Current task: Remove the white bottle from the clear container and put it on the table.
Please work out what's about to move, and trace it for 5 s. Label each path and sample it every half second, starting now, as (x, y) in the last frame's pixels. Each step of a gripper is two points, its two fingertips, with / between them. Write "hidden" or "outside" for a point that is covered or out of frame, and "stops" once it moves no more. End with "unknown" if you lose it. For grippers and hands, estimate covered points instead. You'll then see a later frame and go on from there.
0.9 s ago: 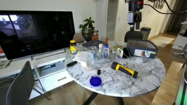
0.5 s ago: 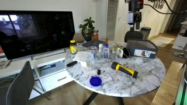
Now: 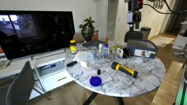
white bottle with blue cap: (106, 52) (106, 52) (106, 52) (106, 52) (106, 52) (106, 52) (106, 51) (107, 50) (108, 44) (107, 39) (104, 36)
gripper: (137, 29)/(132, 31) (127, 31)/(120, 32) (118, 38)/(110, 39) (114, 43)/(105, 44) (111, 45)/(103, 46) (111, 47)/(103, 47) (109, 48)/(105, 48) (109, 46)/(105, 46) (110, 40)/(106, 40) (110, 33)/(105, 33) (107, 29)/(103, 29)

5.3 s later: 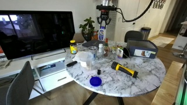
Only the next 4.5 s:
white bottle with blue cap: (102, 34) (99, 37) (98, 39) (97, 40) (97, 42) (97, 45) (97, 47) stops
gripper: (105, 29)/(101, 29) (102, 33)/(99, 32) (100, 35)/(97, 34) (100, 35)/(97, 35) (98, 39)/(97, 38) (98, 44)/(97, 43) (98, 45)/(97, 44) (97, 44)/(96, 42) (100, 35)/(96, 33) (108, 33)/(101, 31)

